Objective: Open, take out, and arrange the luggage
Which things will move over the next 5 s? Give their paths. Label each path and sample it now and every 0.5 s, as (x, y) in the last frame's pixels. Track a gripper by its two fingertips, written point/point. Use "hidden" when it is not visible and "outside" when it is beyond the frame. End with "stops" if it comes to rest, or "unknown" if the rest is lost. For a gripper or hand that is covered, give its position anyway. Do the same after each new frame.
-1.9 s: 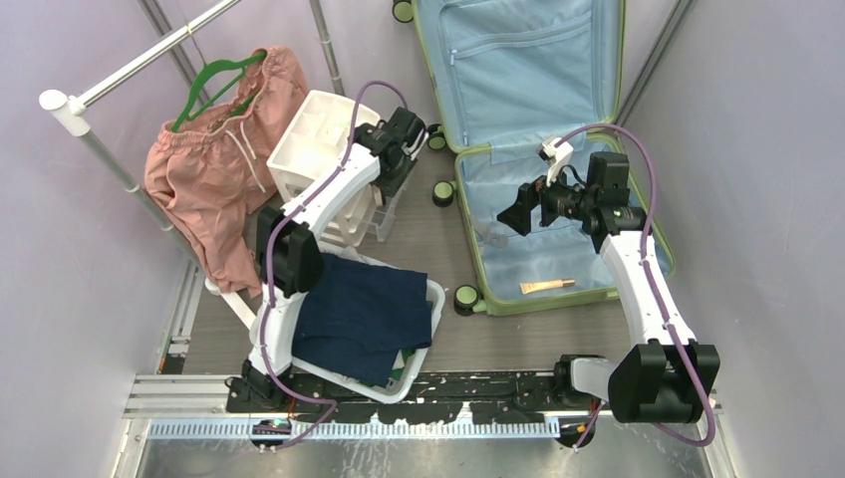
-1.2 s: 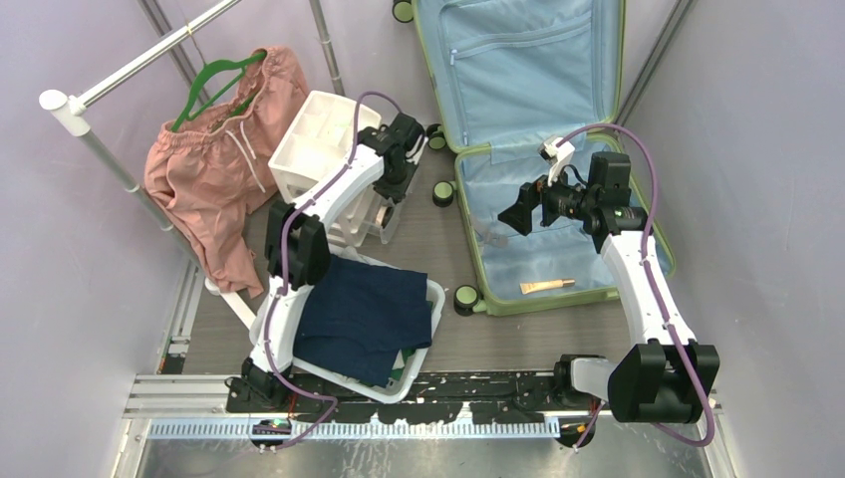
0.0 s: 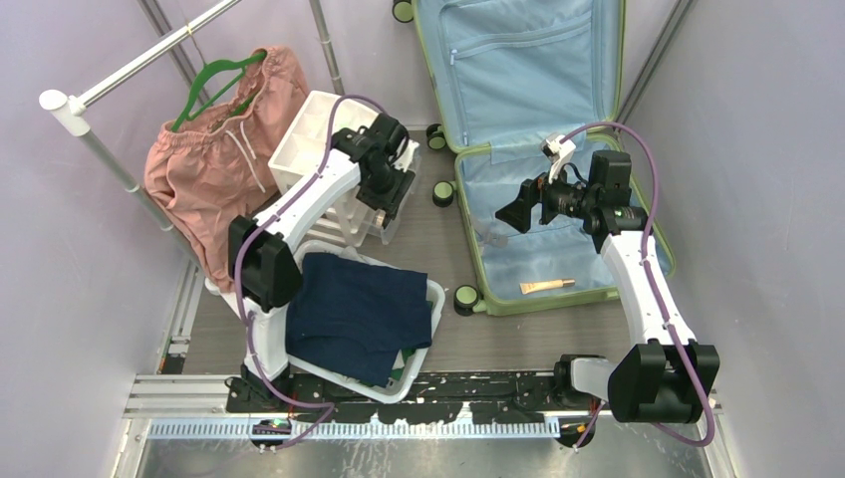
white plastic drawer organizer: (335, 168) (335, 168) (335, 168) (333, 168) (329, 166) (321, 164) (314, 161) stops
robot's left gripper: (378, 209)/(394, 216) (382, 209)/(391, 213) (375, 194)/(384, 199) (372, 189)/(383, 195) (380, 180)/(398, 189) (417, 219)/(420, 220) (372, 195)/(389, 202) (363, 187)/(378, 197) (359, 179)/(378, 192) (379, 182)/(397, 189) (408, 173)/(424, 176)
robot's right gripper: (498, 212)/(521, 194) (498, 212)/(521, 194) (498, 212)/(521, 194) (498, 212)/(522, 194) (498, 213)/(522, 194) (501, 214)/(525, 195) (501, 217)/(525, 198) (500, 218)/(521, 200) (495, 207)/(515, 183) (519, 217)/(543, 198) (531, 235)/(548, 218)

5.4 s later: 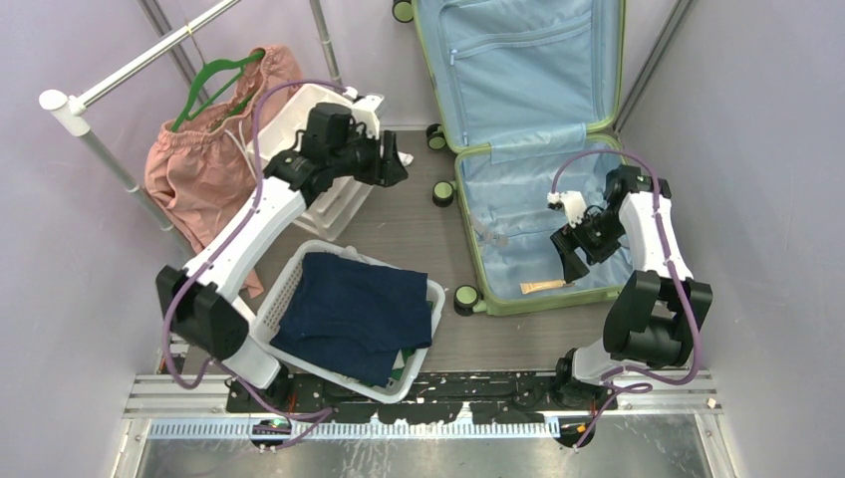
beige cosmetic tube: (547, 285) (537, 283) (524, 280) stops
robot's left gripper: (389, 169)/(407, 174) (376, 174)/(395, 183) (372, 179)/(391, 189) (369, 179)/(389, 188) (368, 182)/(388, 190) (372, 179)/(392, 187) (379, 178)/(399, 183) (412, 163)/(435, 162) (433, 136)/(454, 135) (426, 92)/(442, 90) (435, 89)/(437, 89)
robot's right gripper: (566, 280)/(586, 263) (552, 300)/(578, 285) (503, 274)/(510, 269) (495, 247)/(504, 243) (543, 293)/(574, 283) (597, 276)/(609, 273) (620, 244)/(633, 241) (542, 242)/(561, 226) (517, 261)/(536, 238) (488, 271)/(511, 251) (477, 266)/(501, 250)

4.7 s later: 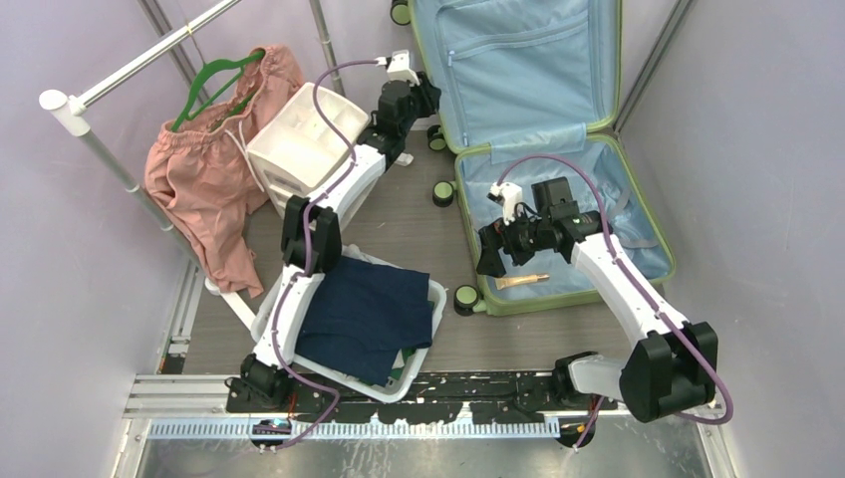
green suitcase with blue lining: (540, 158) (540, 158) (545, 161) (546, 164) (547, 165) (549, 165) (553, 165) (557, 168) (563, 173) stops
beige cosmetic tube: (522, 280) (522, 280) (528, 285) (535, 290) (537, 292) (537, 292) (536, 293) (525, 298) (504, 306) (495, 310) (495, 310)
robot's left gripper: (427, 91)/(438, 90) (437, 92)/(438, 92) (444, 97)/(446, 98) (442, 105)/(444, 106) (443, 106)/(445, 107) (446, 101)/(448, 101) (449, 97)/(451, 97) (456, 87)/(458, 88) (466, 84)/(467, 84) (467, 100)/(477, 101) (434, 131)/(453, 132)
robot's right gripper: (479, 269)/(503, 251) (480, 261)/(503, 249) (510, 213)/(538, 198) (599, 106)/(637, 99) (614, 50)/(645, 47) (611, 43)/(628, 39) (624, 47)/(626, 47) (653, 56)/(655, 56) (664, 89)/(667, 89) (684, 110)/(686, 110) (686, 115)/(688, 115)

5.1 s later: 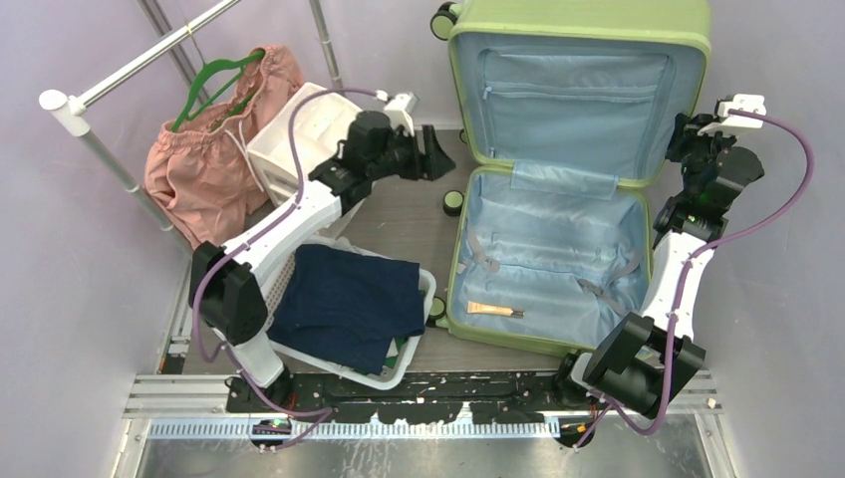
green suitcase with blue lining: (569, 176) (569, 176) (577, 174) (591, 171) (596, 167) stops
beige cosmetic tube: (495, 310) (495, 310) (494, 302) (483, 276) (467, 248) (461, 235) stops
robot's left gripper: (434, 163)/(456, 165) (446, 248)/(463, 253) (461, 241)/(463, 242) (460, 208)/(462, 209) (456, 178)/(458, 178) (455, 164)/(457, 164) (453, 153)/(464, 154) (438, 127)/(458, 130) (415, 167)/(435, 172) (407, 207)/(425, 203) (424, 247)/(450, 233)
robot's right gripper: (686, 115)/(688, 115) (686, 115)/(688, 115) (698, 118)/(700, 118) (715, 120)/(718, 120) (716, 126)/(718, 127) (717, 135)/(721, 137) (698, 137)/(724, 149) (677, 132)/(719, 146) (625, 186)/(666, 189) (545, 239)/(565, 215) (542, 237)/(558, 211)

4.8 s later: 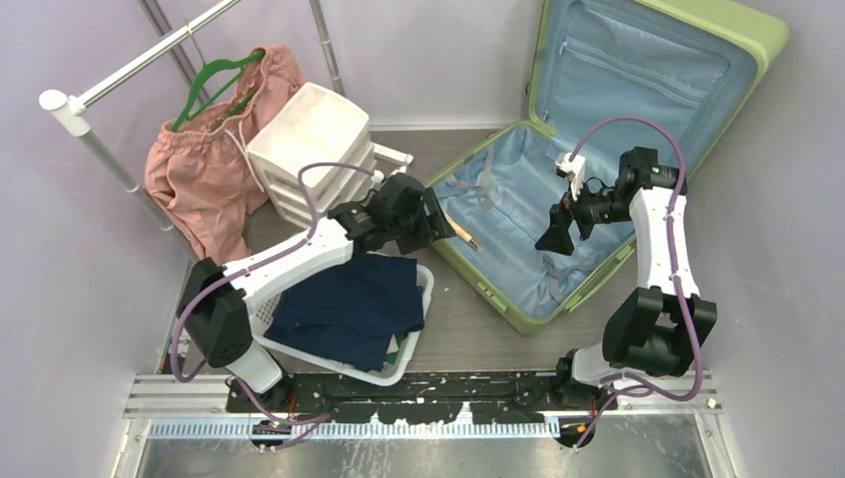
green suitcase with blue lining: (597, 162) (597, 162) (598, 162) (599, 161) (599, 161) (599, 161) (599, 161) (608, 159) (620, 153) stops
beige cosmetic tube: (459, 232) (459, 232) (459, 232) (459, 232) (459, 232) (459, 232) (459, 232) (457, 221) (462, 207) stops
robot's left gripper: (427, 242)/(452, 230) (424, 249)/(448, 232) (425, 250)/(450, 232) (427, 253)/(453, 239) (424, 258)/(450, 241) (427, 259)/(451, 244) (430, 249)/(447, 238) (435, 228)/(437, 227) (438, 208)/(441, 207) (440, 201)/(444, 199) (438, 199)/(455, 192)
robot's right gripper: (536, 245)/(551, 219) (581, 158)/(615, 124) (662, 58)/(718, 14) (686, 58)/(739, 16) (700, 33)/(729, 9) (713, 20)/(719, 14) (707, 25)/(714, 19) (711, 33)/(718, 27) (725, 35)/(733, 30) (716, 41)/(741, 23) (686, 43)/(748, 4)

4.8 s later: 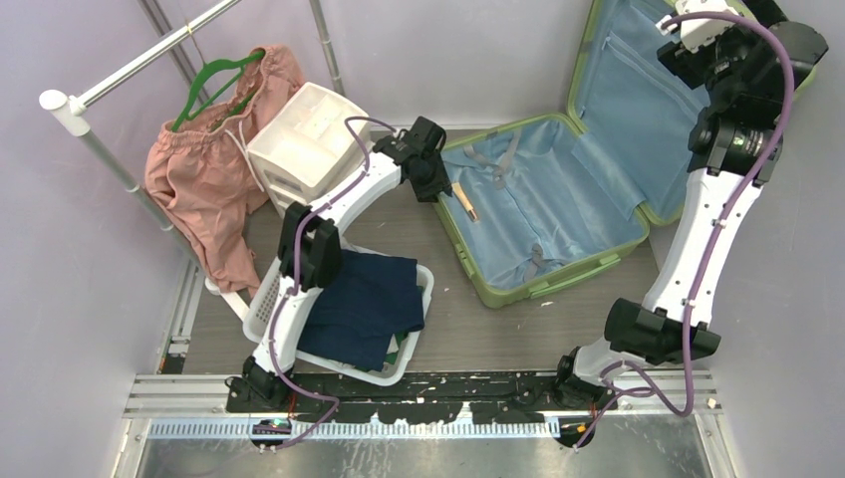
white plastic drawer organizer: (313, 161) (313, 161) (313, 161) (313, 161) (313, 161) (313, 161) (313, 161) (319, 164) (329, 170) (326, 172) (319, 172)
robot's left gripper: (440, 200)/(452, 195) (432, 183)/(452, 176) (384, 177)/(408, 176) (315, 206)/(360, 211) (326, 187)/(365, 199) (330, 163)/(354, 174) (322, 170)/(337, 176) (335, 170)/(337, 171) (339, 162)/(341, 162) (329, 163)/(331, 162) (318, 162)/(319, 161)
robot's right gripper: (699, 40)/(758, 4) (625, 90)/(676, 50) (527, 190)/(552, 160) (479, 222)/(499, 202) (475, 225)/(497, 208) (465, 213)/(482, 195) (456, 203)/(474, 187) (437, 193)/(453, 179) (402, 152)/(416, 155) (380, 164)/(394, 176) (373, 179)/(385, 193)

